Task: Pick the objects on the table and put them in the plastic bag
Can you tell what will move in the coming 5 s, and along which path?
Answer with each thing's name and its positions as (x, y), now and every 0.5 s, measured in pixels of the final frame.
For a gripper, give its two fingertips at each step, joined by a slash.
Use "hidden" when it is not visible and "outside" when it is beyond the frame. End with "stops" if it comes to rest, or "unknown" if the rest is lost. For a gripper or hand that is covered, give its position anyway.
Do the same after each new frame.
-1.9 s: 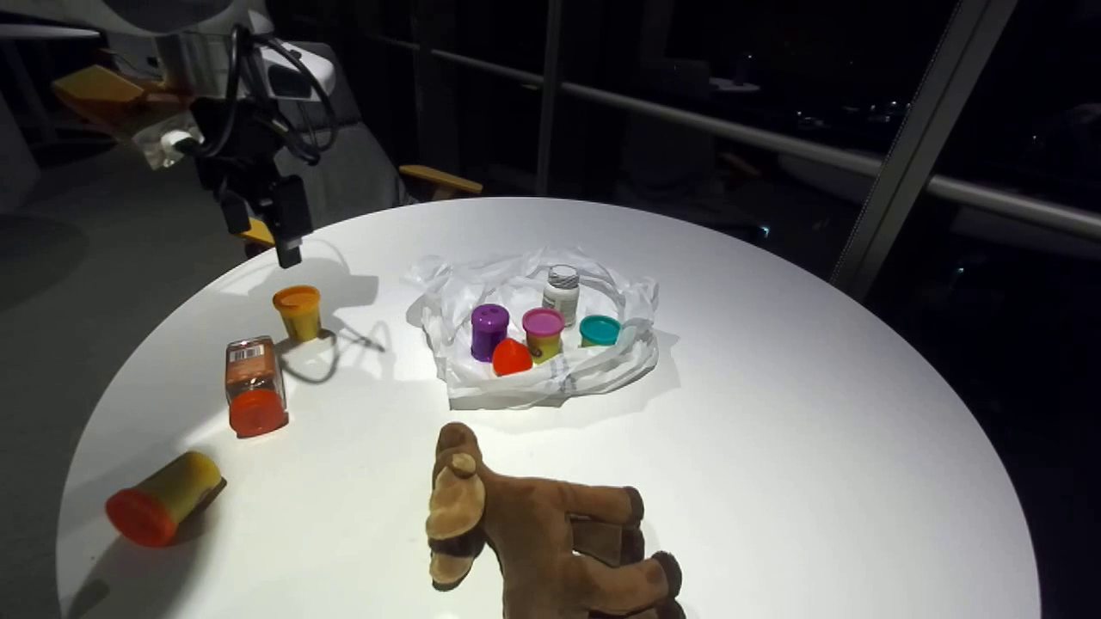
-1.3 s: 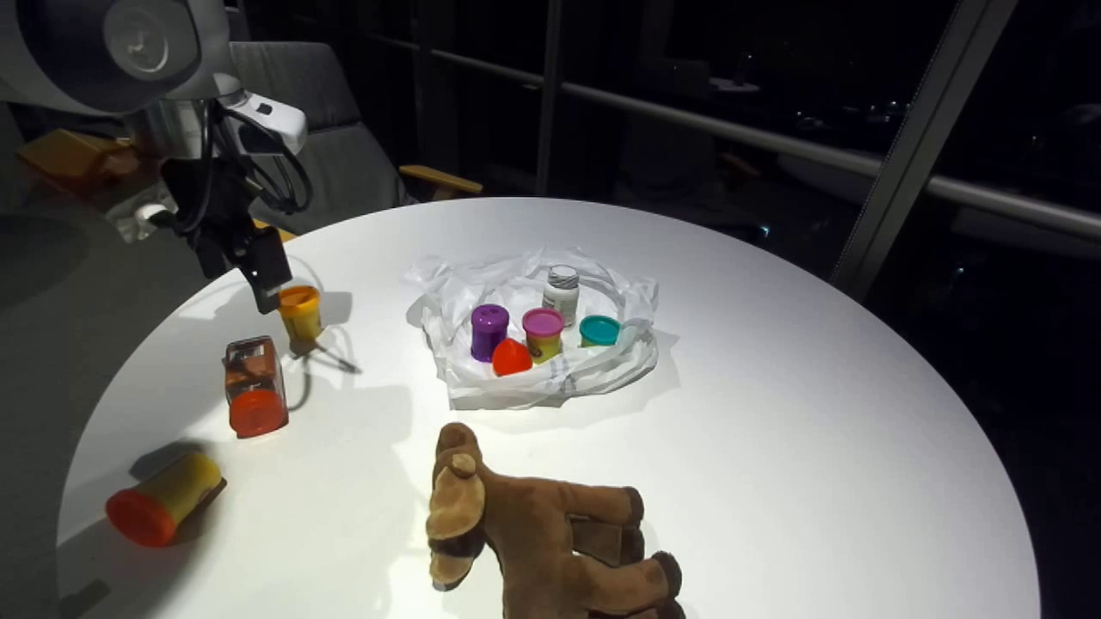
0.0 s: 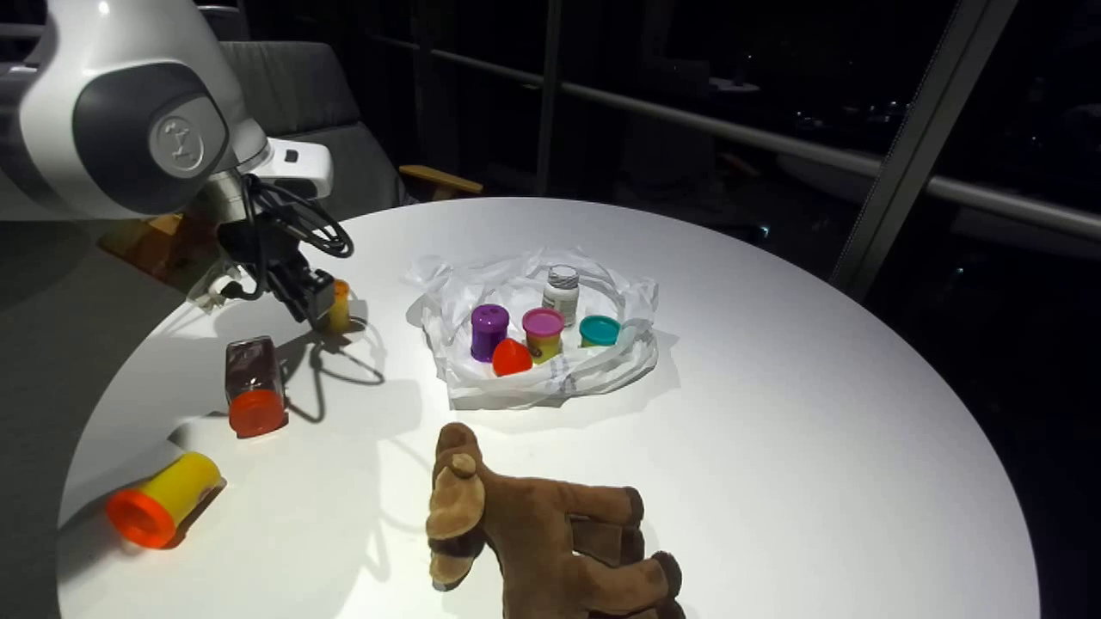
yellow tub with orange lid: (330, 306) (348, 301) (347, 299) (345, 297) (353, 297) (412, 252) (472, 248) (499, 290) (503, 294) stops
gripper: (321, 326)/(302, 317) (334, 311)/(325, 307) (351, 310)/(314, 294) (362, 298)/(316, 276) (373, 299)/(349, 288) (436, 245)/(414, 236) (495, 246)/(476, 235) (522, 299)/(502, 282) (534, 233)/(500, 209) (452, 181)/(402, 159) (319, 302)/(240, 277)

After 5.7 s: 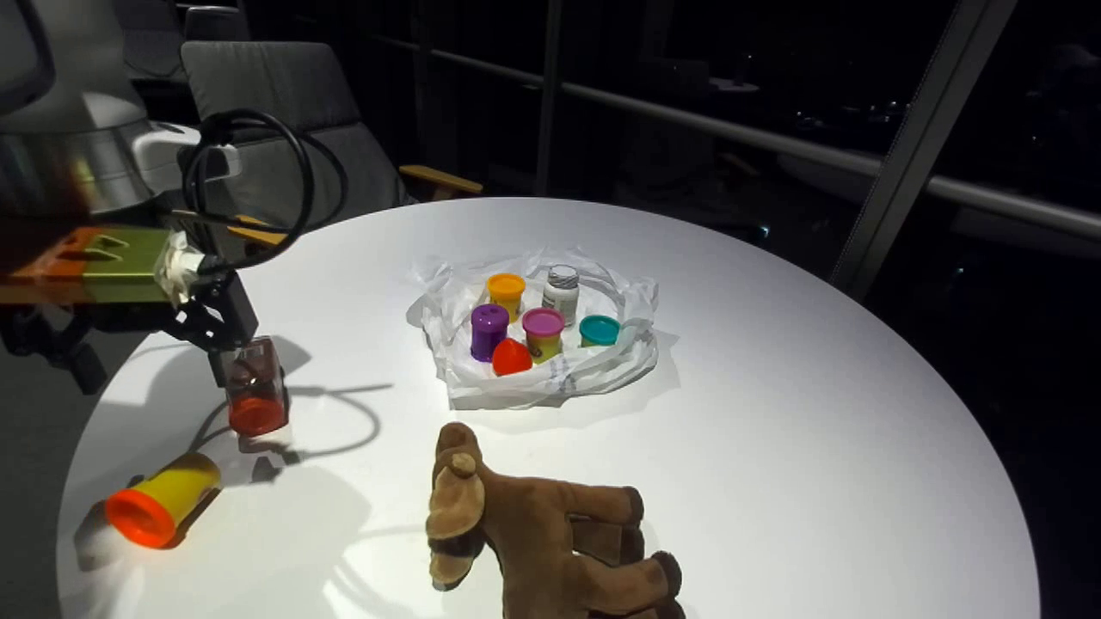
spice jar with red cap: (255, 385) (255, 385) (255, 385) (283, 374) (392, 306) (463, 266) (505, 254) (524, 265) (532, 267) (530, 284) (528, 293)
gripper: (221, 378)/(100, 387) (254, 368)/(144, 399) (302, 369)/(205, 401) (310, 377)/(254, 395) (417, 312)/(378, 318) (489, 273)/(456, 271) (538, 252)/(512, 243) (539, 277)/(524, 262) (531, 284)/(524, 268) (533, 297)/(528, 282) (529, 275)/(519, 247)

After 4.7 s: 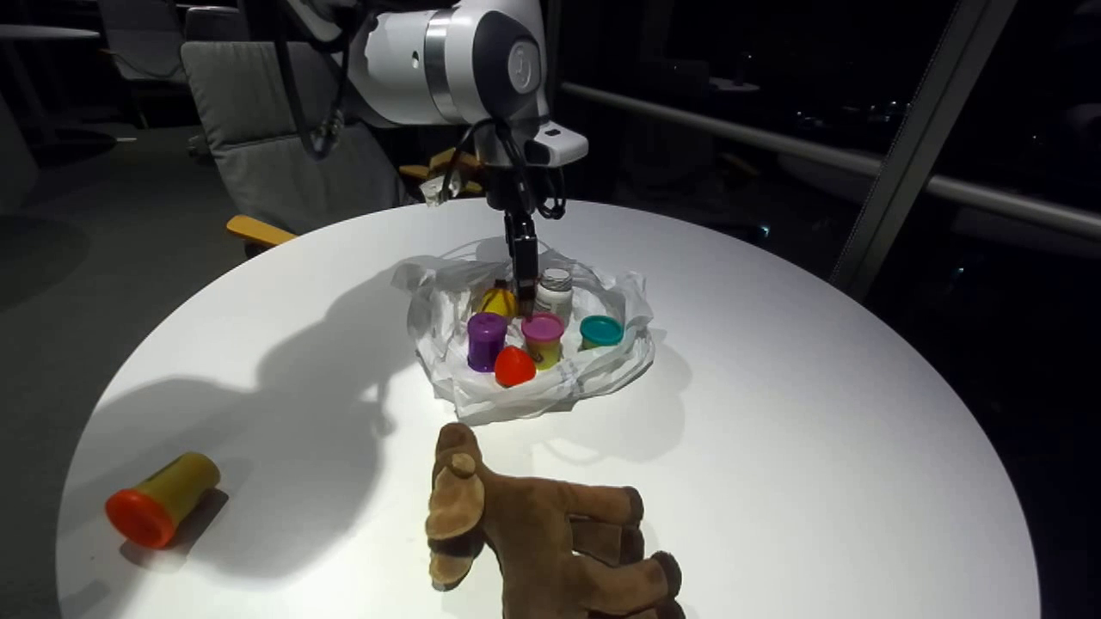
gripper: (529, 300)/(523, 282) (535, 248)/(518, 221) (521, 208)/(478, 181) (438, 308)/(374, 272) (373, 357)/(298, 313) (370, 359)/(295, 315) (260, 364)/(175, 322) (139, 363)/(59, 307) (139, 384)/(46, 350) (179, 457)/(76, 442) (220, 511)/(122, 509)

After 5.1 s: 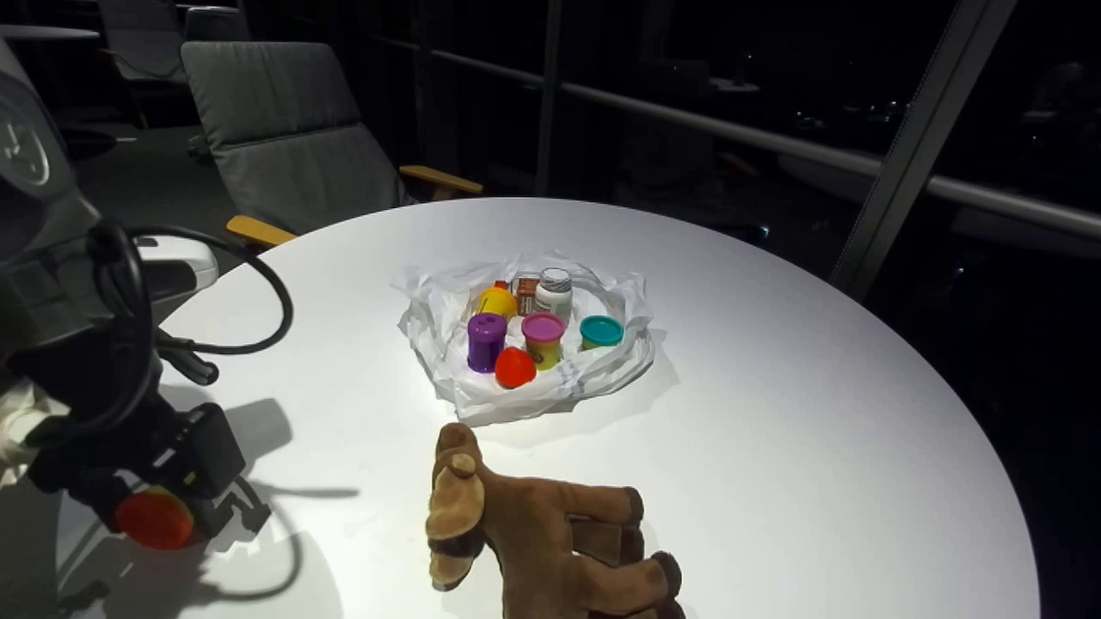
yellow tub with red lid: (172, 500) (196, 499) (272, 406) (374, 329) (480, 291) (512, 301) (525, 315) (525, 315) hidden hidden hidden
gripper: (217, 521)/(128, 520) (213, 540)/(158, 537) (283, 462)/(237, 451) (404, 304)/(370, 292) (489, 311)/(464, 296) (519, 300)/(497, 277) (537, 257)/(498, 225) (524, 331)/(475, 290) (513, 560)/(487, 464) (547, 586)/(540, 482) (544, 598)/(546, 525)

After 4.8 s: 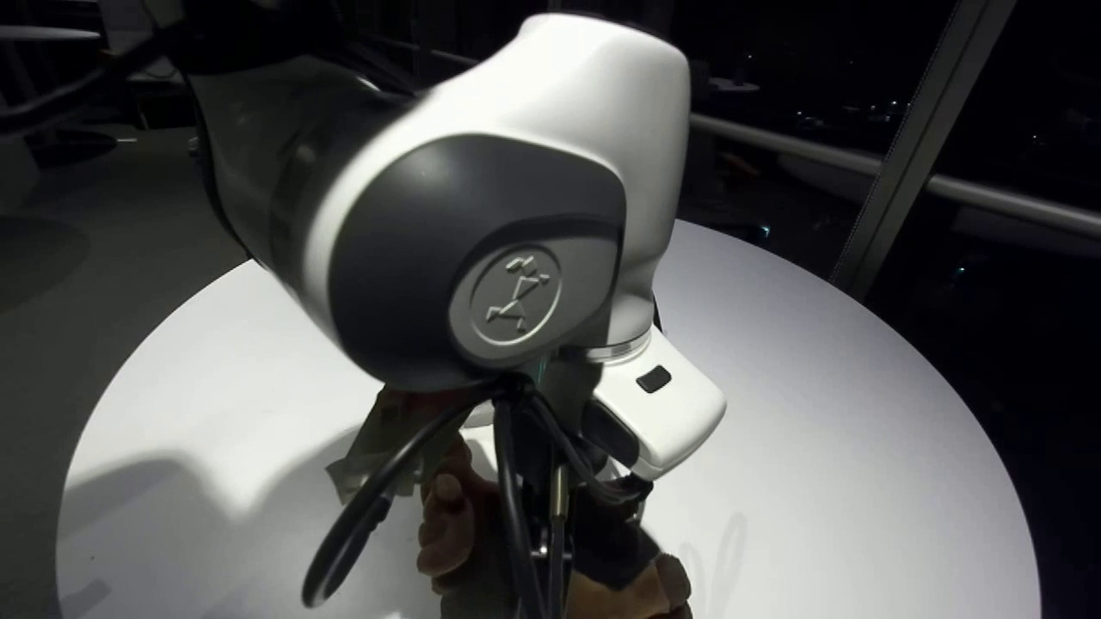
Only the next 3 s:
brown plush animal: (544, 547) (577, 484) (590, 254) (541, 276) (492, 297) (498, 303) (502, 306)
gripper: (538, 612)/(539, 516) (585, 513)/(583, 478) (601, 269)/(597, 258) (495, 247)/(494, 238) (499, 307)/(498, 299) (515, 291)/(513, 266) (513, 206)/(507, 173)

